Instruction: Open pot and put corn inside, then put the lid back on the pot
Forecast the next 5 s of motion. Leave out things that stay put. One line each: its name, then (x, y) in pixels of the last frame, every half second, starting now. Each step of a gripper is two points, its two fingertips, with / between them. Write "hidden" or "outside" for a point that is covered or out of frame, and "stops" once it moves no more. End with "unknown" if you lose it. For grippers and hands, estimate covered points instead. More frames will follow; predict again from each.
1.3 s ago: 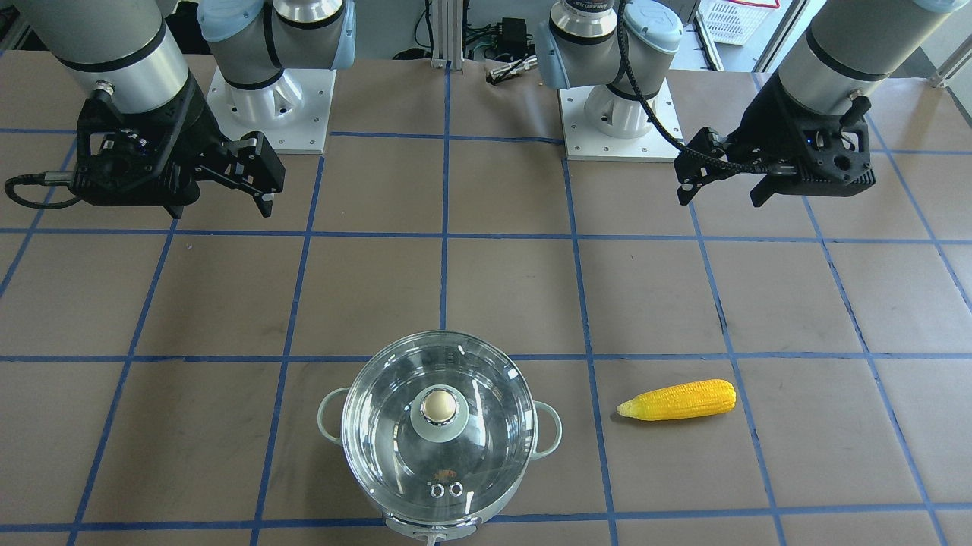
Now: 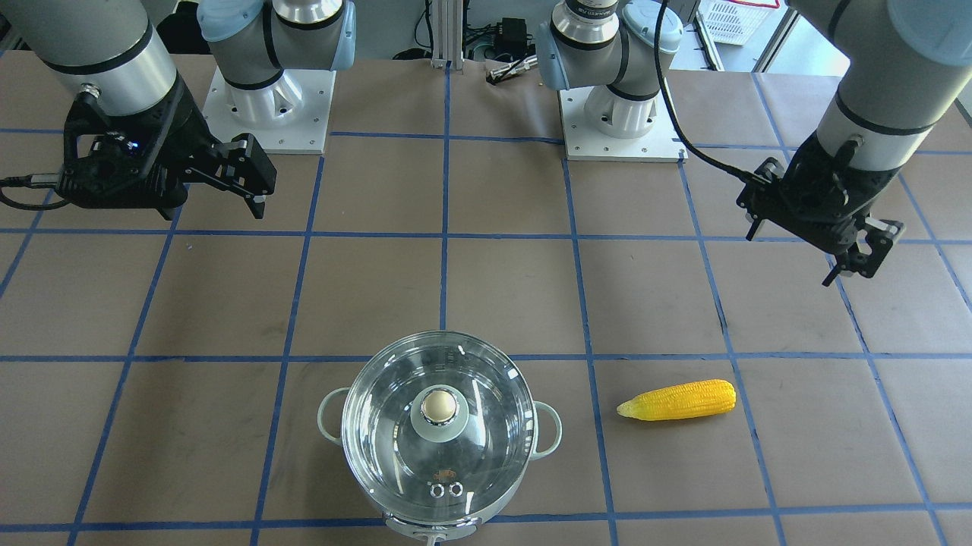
yellow corn cob: (679, 400) (679, 400) (679, 400) (679, 400) (679, 400) (679, 400) (686, 400) (703, 399) (728, 389) (756, 375) (761, 371)
robot's left gripper: (823, 278)/(753, 238) (807, 368)/(751, 315) (762, 406)/(726, 347) (733, 417)/(707, 359) (712, 423)/(690, 368) (705, 430)/(685, 375) (698, 422)/(688, 386) (716, 416)/(707, 388) (758, 402)/(747, 376) (779, 386)/(768, 365) (787, 379)/(775, 358)
robot's right gripper: (257, 214)/(174, 213) (254, 215)/(171, 214) (250, 216)/(167, 215) (248, 217)/(165, 216) (248, 217)/(165, 216) (248, 217)/(165, 216) (253, 218)/(170, 217) (277, 268)/(194, 269) (371, 334)/(293, 336) (442, 388)/(368, 389) (466, 412)/(394, 410)

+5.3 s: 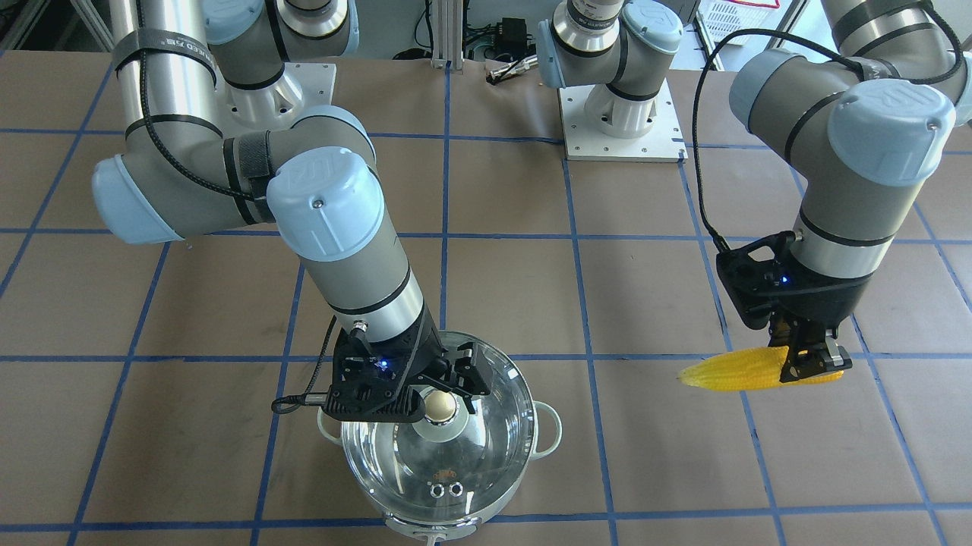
yellow corn cob: (764, 369) (761, 371) (758, 373) (751, 375) (698, 377) (628, 386) (531, 404) (470, 419) (455, 431) (449, 435) (446, 436)
glass pot lid with knob: (439, 422) (432, 415) (424, 408) (406, 398) (266, 352) (172, 321) (152, 317) (141, 314) (141, 313) (166, 320) (200, 329)
robot's left gripper: (785, 379)/(773, 358) (782, 379)/(771, 358) (780, 381)/(768, 360) (777, 385)/(766, 364) (748, 384)/(738, 363) (663, 393)/(653, 372) (541, 420)/(537, 400) (473, 431)/(472, 411) (457, 436)/(457, 403) (473, 425)/(470, 370) (659, 374)/(619, 317)
robot's right gripper: (469, 414)/(398, 412) (461, 416)/(411, 415) (457, 416)/(418, 416) (432, 386)/(391, 388) (272, 337)/(228, 338) (174, 305)/(130, 305) (150, 302)/(106, 303) (150, 300)/(107, 300) (150, 299)/(107, 300) (155, 297)/(112, 297) (215, 310)/(171, 311)

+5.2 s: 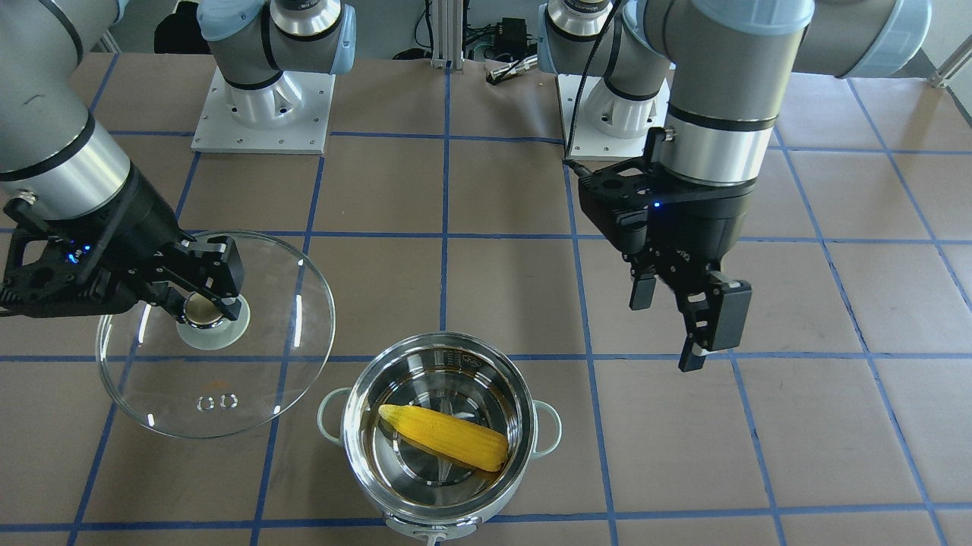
glass pot lid with knob: (216, 334) (362, 379) (397, 389) (431, 399) (446, 403) (446, 404) (445, 404) (443, 405) (441, 406) (438, 408) (435, 411)
robot's left gripper: (718, 363)/(664, 308) (737, 356)/(661, 307) (719, 337)/(634, 310) (680, 284)/(608, 280) (680, 257)/(615, 263) (680, 256)/(615, 261) (687, 238)/(619, 242) (685, 240)/(617, 243) (681, 242)/(614, 246) stops
robot's right gripper: (261, 326)/(217, 328) (379, 359)/(336, 362) (417, 382)/(377, 382) (450, 388)/(412, 388) (460, 399)/(423, 398) (460, 394)/(424, 394) (457, 397)/(420, 397) (456, 398)/(420, 398) (453, 399)/(417, 398) (449, 401)/(412, 400) (448, 405)/(411, 404)

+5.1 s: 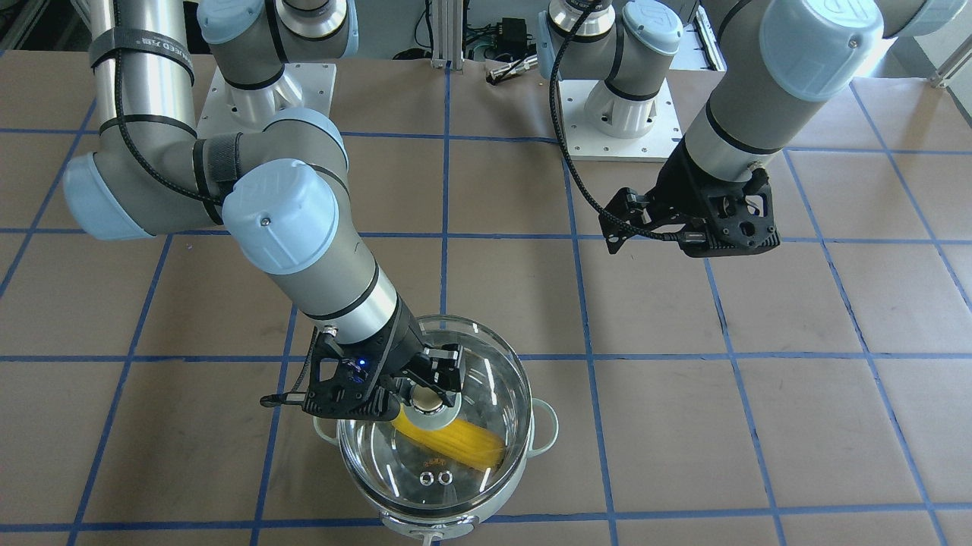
robot's left gripper: (676, 243)/(612, 247) (675, 240)/(611, 244) (672, 238)/(608, 242) (669, 247)/(605, 250) (671, 231)/(605, 234) (671, 227)/(605, 229) (670, 227)/(604, 229) (676, 219)/(608, 221) (690, 203)/(620, 205) stops
robot's right gripper: (449, 405)/(412, 403) (450, 406)/(413, 404) (449, 410)/(412, 409) (450, 412)/(414, 410) (452, 411)/(413, 409) (457, 408)/(406, 406) (424, 375)/(355, 376) (274, 276)/(197, 279) (236, 193)/(156, 190) (252, 188)/(172, 185) (237, 190)/(156, 182)

